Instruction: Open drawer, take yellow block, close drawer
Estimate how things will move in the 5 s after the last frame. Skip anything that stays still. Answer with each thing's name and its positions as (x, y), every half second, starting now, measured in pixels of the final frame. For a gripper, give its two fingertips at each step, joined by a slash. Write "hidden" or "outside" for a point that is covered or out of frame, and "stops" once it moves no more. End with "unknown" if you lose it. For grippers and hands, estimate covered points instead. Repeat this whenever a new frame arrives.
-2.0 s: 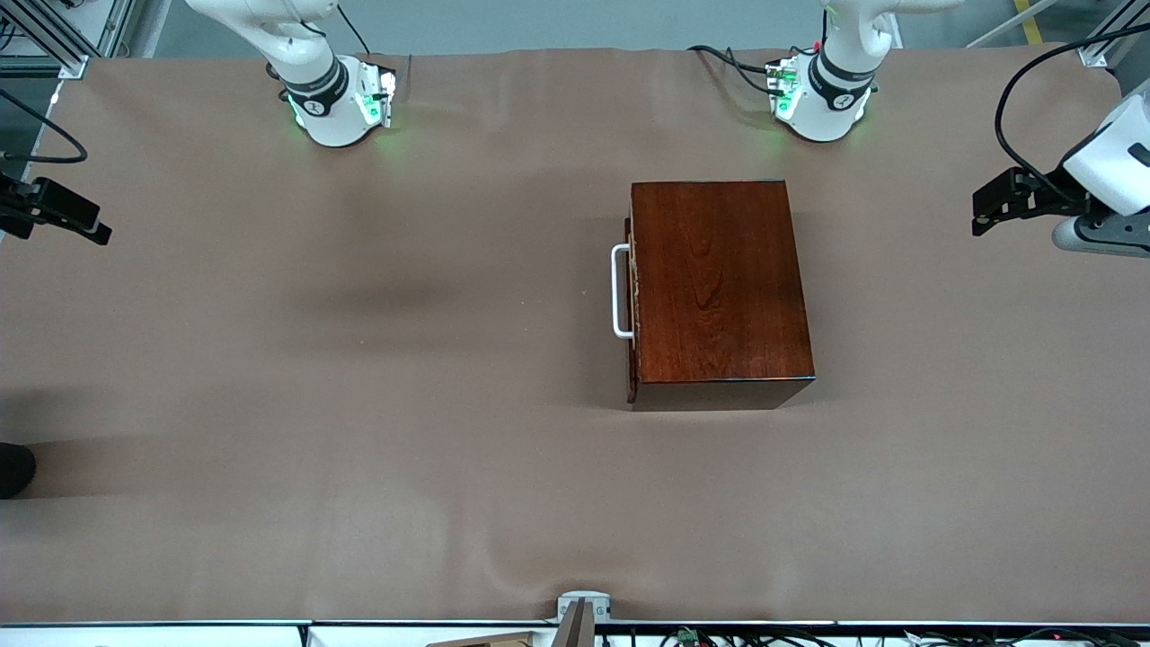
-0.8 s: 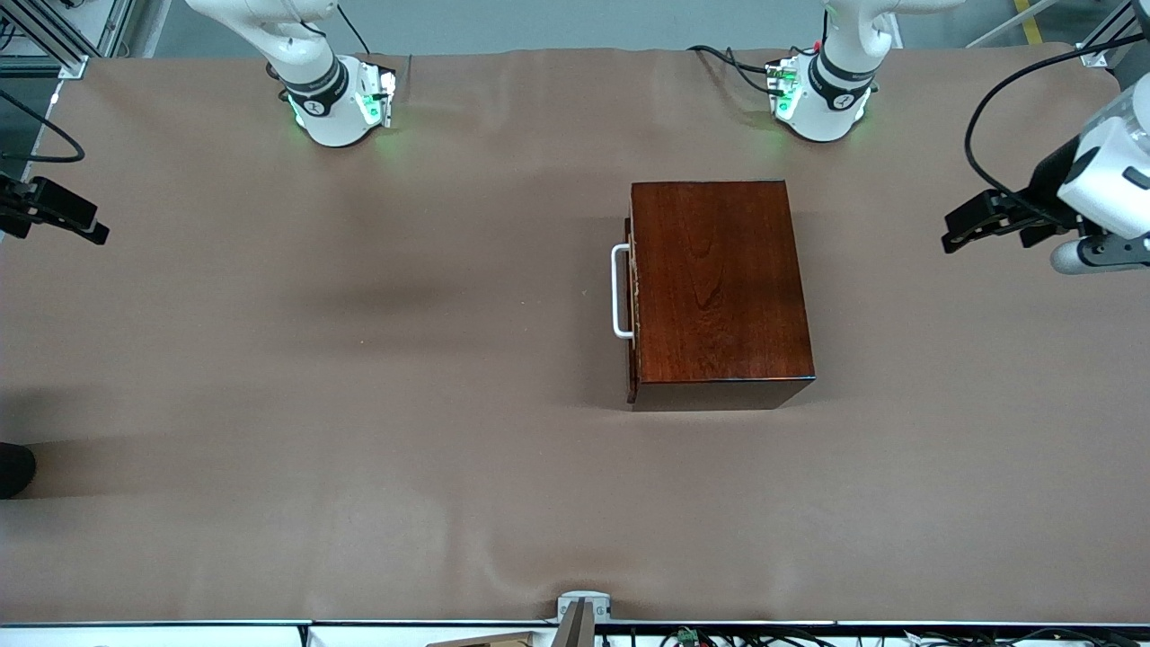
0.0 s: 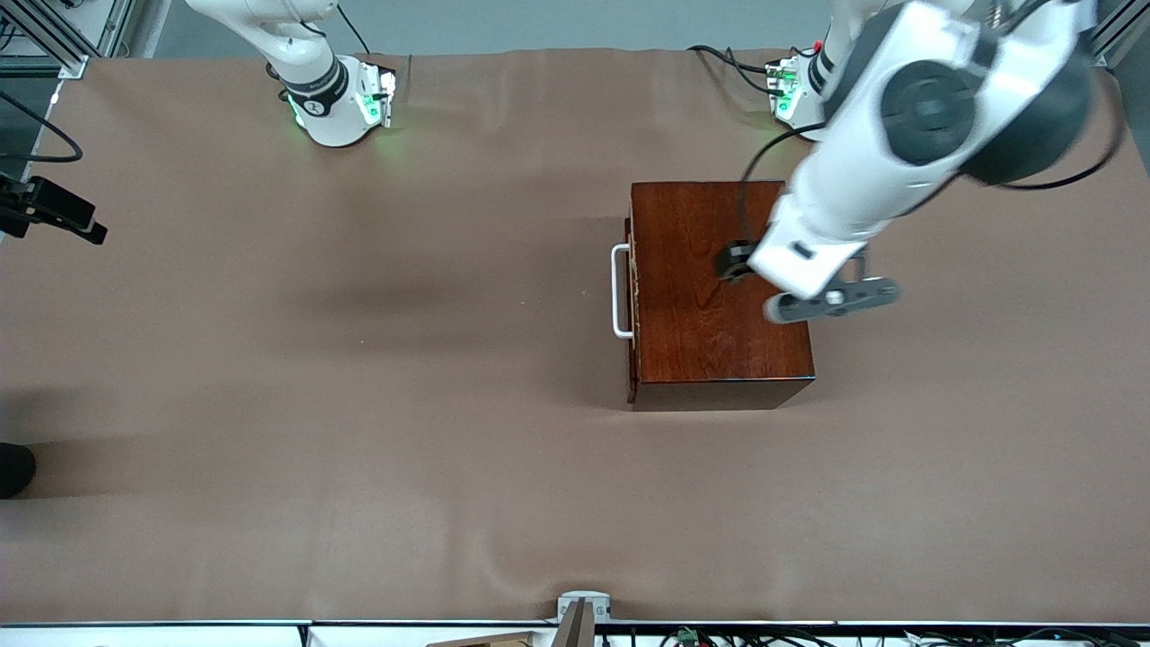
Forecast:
wooden drawer with white handle: (706, 295) (706, 295) (706, 295) (706, 295) (706, 295) (703, 295) (688, 295) (672, 295) (654, 295) (636, 295) (629, 295)
yellow block: hidden hidden hidden hidden hidden hidden hidden (641, 327) (622, 327) (606, 327) (599, 327)
robot's left gripper: (731, 278)/(797, 267) (605, 300)/(665, 284) (552, 303)/(606, 291) (561, 302)/(611, 294) (574, 296)/(622, 288) (568, 301)/(615, 292) (550, 302)/(598, 289) (530, 298)/(579, 289) (511, 296)/(561, 292) (491, 290)/(541, 289) (485, 288)/(535, 288)

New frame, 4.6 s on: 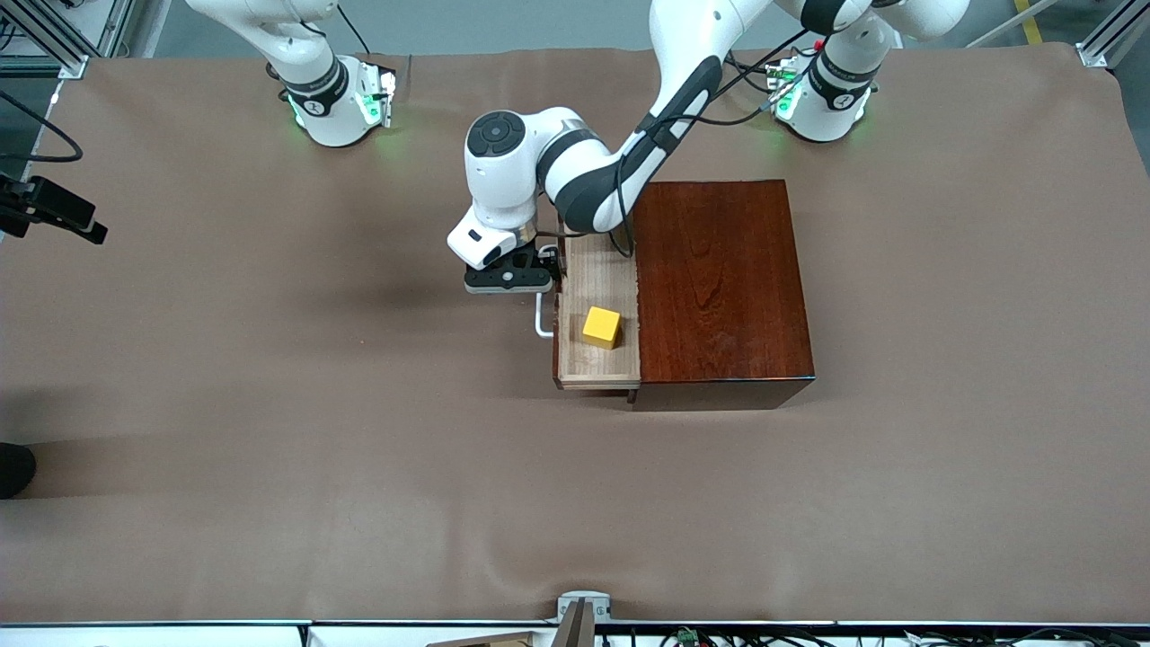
robot's left gripper: (490, 290)/(540, 289) (482, 288)/(533, 288) (478, 286)/(533, 286) (571, 349)/(631, 333) (688, 398)/(744, 374) (784, 386)/(843, 366) (823, 338)/(889, 328) (940, 278)/(1015, 278) (998, 250)/(1078, 255) (945, 239)/(1022, 241) (954, 238)/(1029, 241)
robot's right gripper: (28, 230)/(101, 237) (28, 230)/(101, 237) (28, 231)/(101, 237) (46, 235)/(118, 240) (173, 247)/(234, 269) (373, 245)/(409, 292) (502, 266)/(501, 324) (579, 275)/(565, 328) (602, 287)/(583, 336) (610, 296)/(591, 343) (605, 305)/(586, 351)

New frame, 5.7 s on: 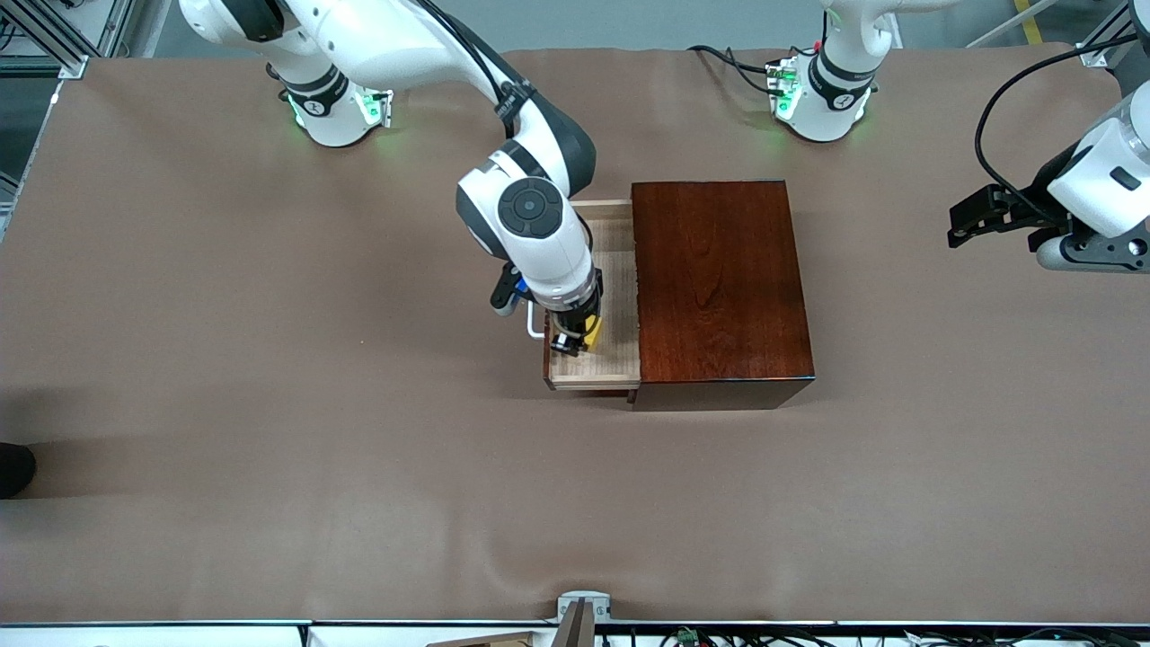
wooden drawer with white handle: (624, 295) (624, 295) (624, 295) (624, 295) (624, 295) (624, 295) (624, 295) (624, 295) (629, 295) (636, 295) (667, 295)
yellow block: (584, 329) (533, 305) (454, 298) (353, 303) (267, 309) (309, 320) (339, 327) stops
robot's left gripper: (953, 242)/(1027, 246) (953, 248)/(1027, 251) (953, 249)/(1028, 253) (924, 280)/(994, 277) (756, 264)/(818, 242) (627, 269)/(670, 229) (538, 294)/(561, 249) (531, 312)/(533, 264) (539, 310)/(540, 263) (549, 304)/(550, 256) (584, 313)/(581, 263)
robot's right gripper: (593, 319)/(582, 347) (559, 297)/(550, 330) (409, 282)/(422, 315) (231, 268)/(258, 286) (255, 295)/(282, 301) (301, 308)/(327, 312) (326, 322)/(351, 325) (330, 319)/(355, 322) (324, 312)/(360, 317) (270, 310)/(319, 317) (178, 285)/(235, 295)

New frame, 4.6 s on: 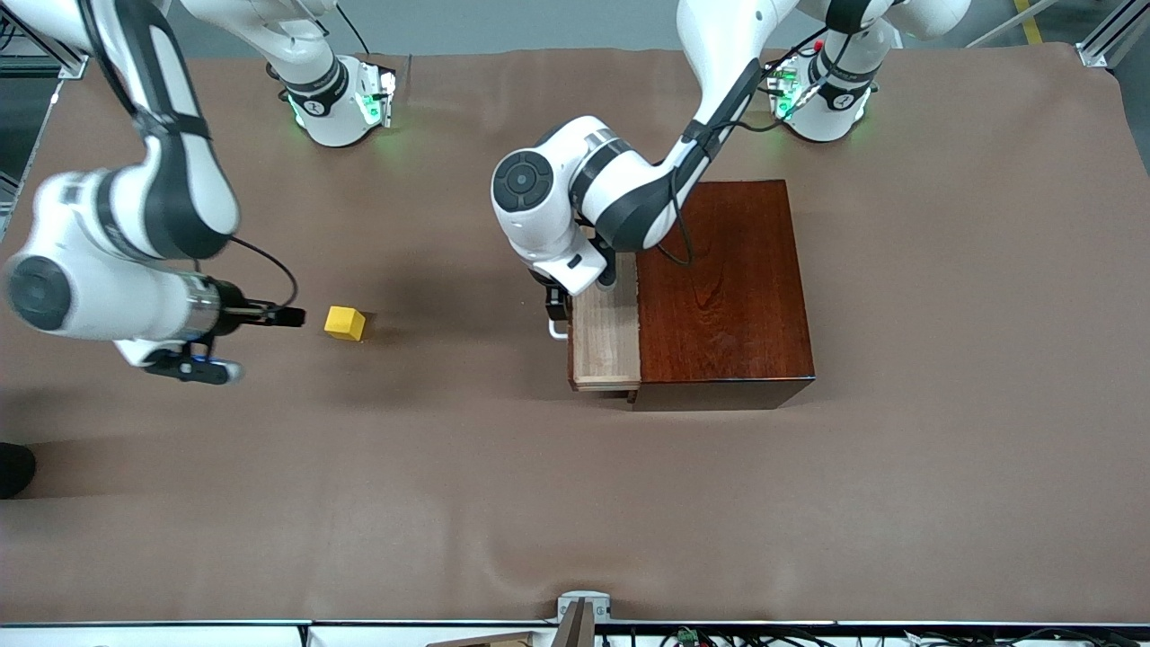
wooden drawer with white handle: (647, 295) (674, 295) (706, 295) stops
robot's left gripper: (561, 308)/(561, 259) (587, 312)/(584, 263) (630, 315)/(624, 265) (630, 314)/(625, 264) (649, 322)/(645, 265) (794, 405)/(793, 340) (908, 410)/(915, 345) (935, 342)/(963, 289) (980, 306)/(1025, 268) (971, 279)/(1032, 258) (962, 252)/(1033, 251)
robot's right gripper: (251, 309)/(302, 316) (150, 272)/(208, 284) (90, 234)/(151, 248) (74, 228)/(138, 242) (71, 227)/(135, 241) (70, 223)/(135, 236) (67, 220)/(134, 232) (61, 219)/(128, 231) (57, 218)/(124, 230) (57, 217)/(124, 230) (49, 216)/(115, 230)

